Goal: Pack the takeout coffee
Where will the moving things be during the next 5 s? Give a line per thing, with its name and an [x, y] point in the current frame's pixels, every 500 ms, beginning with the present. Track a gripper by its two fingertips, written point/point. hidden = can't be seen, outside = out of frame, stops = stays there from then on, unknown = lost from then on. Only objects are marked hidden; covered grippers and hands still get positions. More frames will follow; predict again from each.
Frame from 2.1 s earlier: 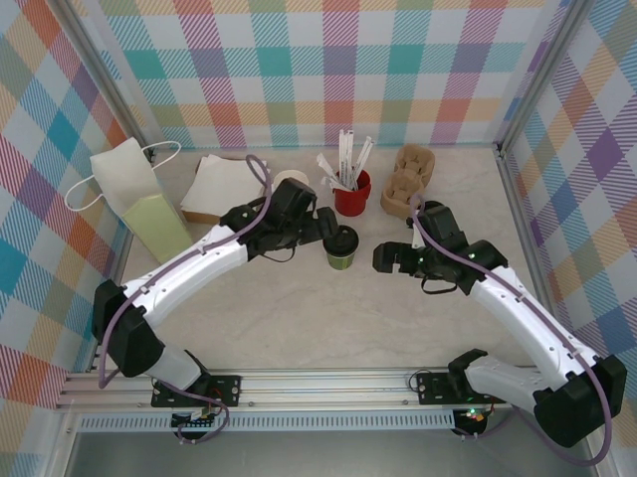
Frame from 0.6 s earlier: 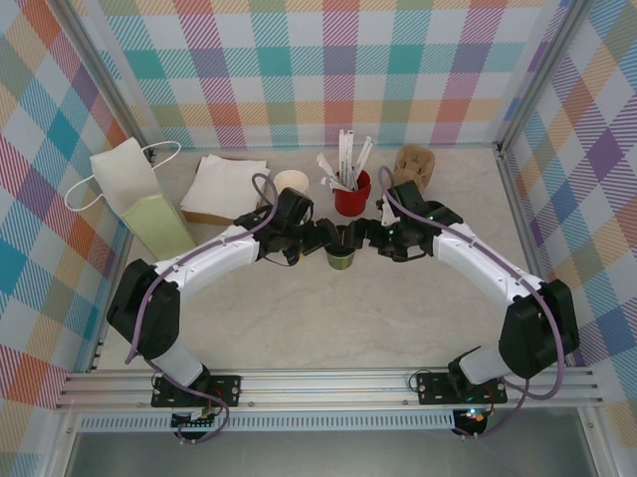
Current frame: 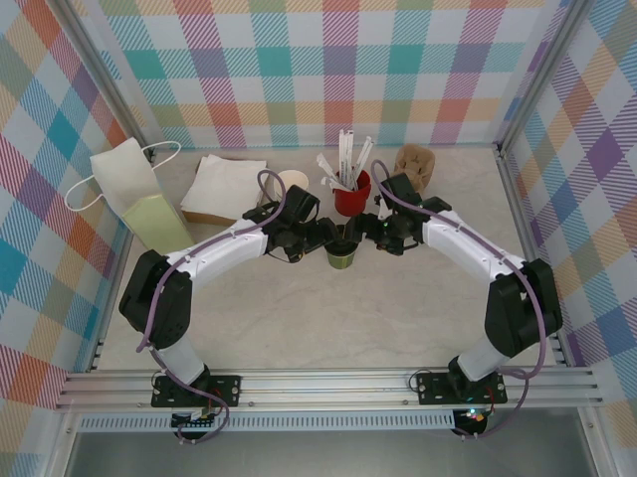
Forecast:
robot's left gripper: [307, 250]/[331, 237] [305, 250]/[330, 238] [305, 250]/[329, 238] [305, 250]/[328, 238] [306, 250]/[328, 238] [308, 251]/[328, 238] [301, 249]/[326, 236] [277, 231]/[309, 216] [254, 240]/[287, 224] stops
robot's right gripper: [349, 237]/[376, 246] [351, 239]/[375, 247] [351, 239]/[374, 247] [350, 240]/[373, 247] [350, 241]/[373, 248] [351, 242]/[373, 248] [349, 239]/[376, 245] [346, 241]/[379, 244] [332, 245]/[366, 240] [325, 247]/[358, 238] [323, 247]/[356, 238]

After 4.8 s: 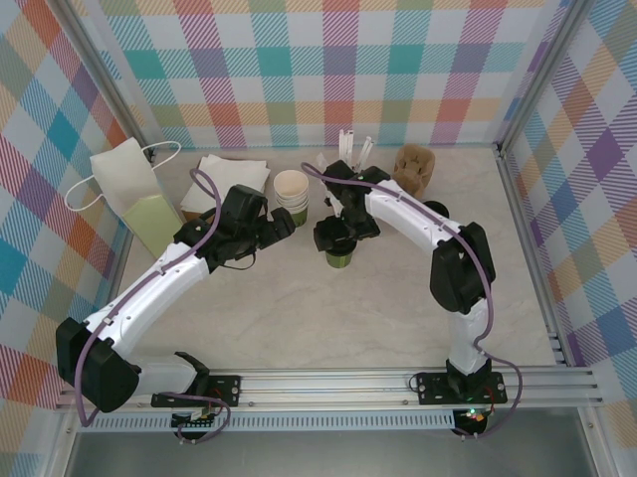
green coffee cup with black lid: [339, 246] [338, 247] [340, 246] [342, 246] [344, 246] [344, 246] [344, 246] [344, 246] [344, 246] [349, 248] [391, 248]
robot's right gripper: [325, 248]/[358, 239] [323, 247]/[356, 238] [322, 249]/[355, 240] [325, 247]/[358, 240] [330, 244]/[362, 239] [327, 244]/[360, 239] [327, 244]/[360, 239] [327, 247]/[359, 242] [327, 251]/[358, 246] [332, 251]/[360, 247] [372, 251]/[400, 252]

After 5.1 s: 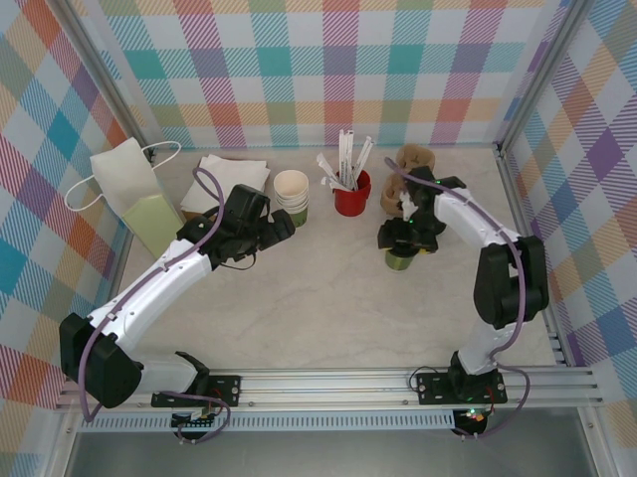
green coffee cup with black lid: [401, 248] [434, 243] [435, 244] [435, 244] [435, 244] [435, 244] hidden hidden hidden hidden hidden
robot's left gripper: [251, 243]/[285, 227] [251, 242]/[285, 226] [251, 242]/[285, 226] [251, 242]/[285, 226] [251, 241]/[284, 225] [247, 241]/[281, 225] [228, 221]/[267, 208] [158, 188]/[198, 169] [130, 183]/[164, 159] [137, 183]/[163, 161] [146, 180]/[163, 166]
robot's right gripper: [384, 248]/[413, 251] [417, 240]/[445, 247] [416, 242]/[449, 250] [420, 238]/[453, 246] [426, 236]/[461, 245] [407, 235]/[438, 245] [387, 262]/[415, 272] [382, 266]/[411, 274] stops

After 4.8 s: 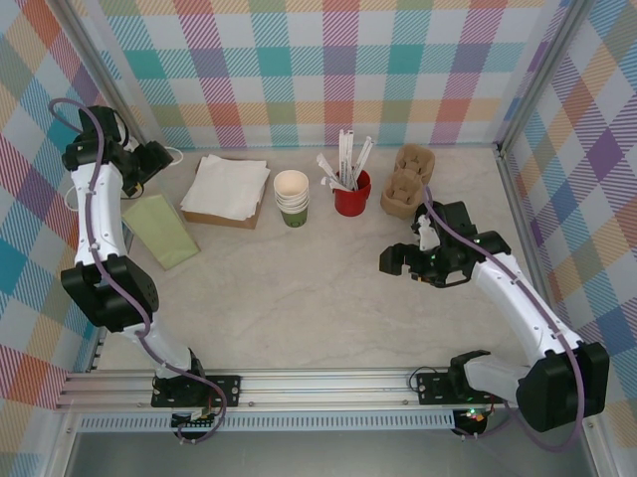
green paper bag with white handles: [145, 206] [144, 206] [143, 207] [142, 208] [157, 203] [187, 214] [228, 234] [270, 247] [290, 250] stops
robot's left gripper: [142, 181]/[164, 163] [150, 176]/[158, 170] [151, 175]/[152, 174] [141, 176]/[142, 175] [148, 173]/[149, 173] [179, 191]/[180, 191] [224, 225]/[225, 225] [275, 231]/[276, 231] [301, 230]/[302, 230] [305, 233]/[313, 235] [300, 230]/[322, 235]
robot's right gripper: [381, 268]/[411, 276] [379, 269]/[409, 277] [379, 270]/[409, 277] [380, 268]/[410, 275] [382, 268]/[414, 274] [384, 266]/[416, 271] [388, 262]/[421, 268] [389, 261]/[422, 267] [391, 261]/[425, 267] stops

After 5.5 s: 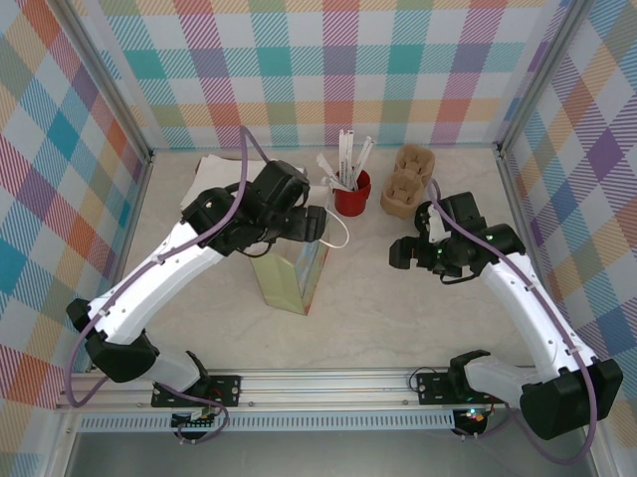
robot's left gripper: [280, 212]/[317, 219] [263, 207]/[307, 214] [259, 206]/[303, 214] [254, 201]/[298, 210] stops
robot's right gripper: [394, 259]/[429, 264] [389, 251]/[424, 255] [382, 230]/[415, 235] [397, 196]/[426, 203] [412, 185]/[433, 192] [415, 173]/[432, 182] [421, 165]/[433, 175] [421, 163]/[431, 171] [421, 163]/[431, 173] [420, 164]/[431, 175] [422, 162]/[429, 169]

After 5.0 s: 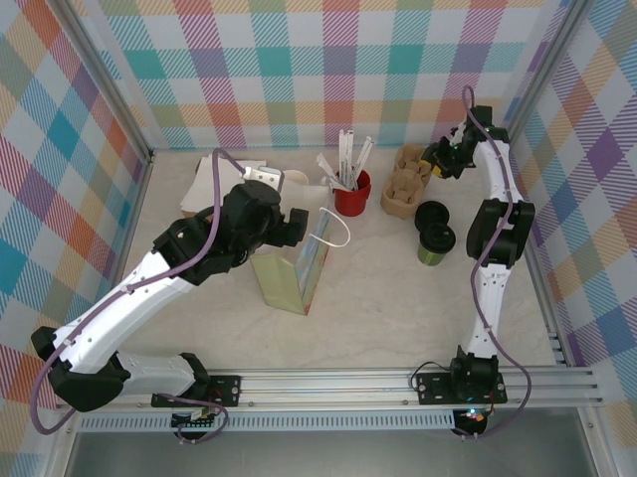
brown pulp cup carrier: [408, 176] [407, 176] [411, 171] [412, 172] [406, 182] [396, 191] [386, 201] [379, 206] [372, 207] [366, 210] [365, 213]
robot's left gripper: [254, 202]/[298, 213] [254, 202]/[298, 213] [260, 204]/[303, 214] [277, 208]/[318, 211] [314, 212]/[348, 211] [339, 216]/[362, 214] [348, 214]/[361, 212] [353, 213]/[357, 213] [352, 215]/[352, 215] [342, 216]/[343, 216] [342, 218]/[342, 218]
robot's right gripper: [422, 162]/[429, 169] [423, 164]/[426, 166] [429, 156]/[430, 158] [434, 157]/[436, 158] [426, 182]/[427, 184] [414, 192]/[415, 195] [406, 195]/[408, 198] [403, 196]/[404, 199] [402, 207]/[415, 217] [409, 214]/[442, 209] [406, 209]/[440, 194]

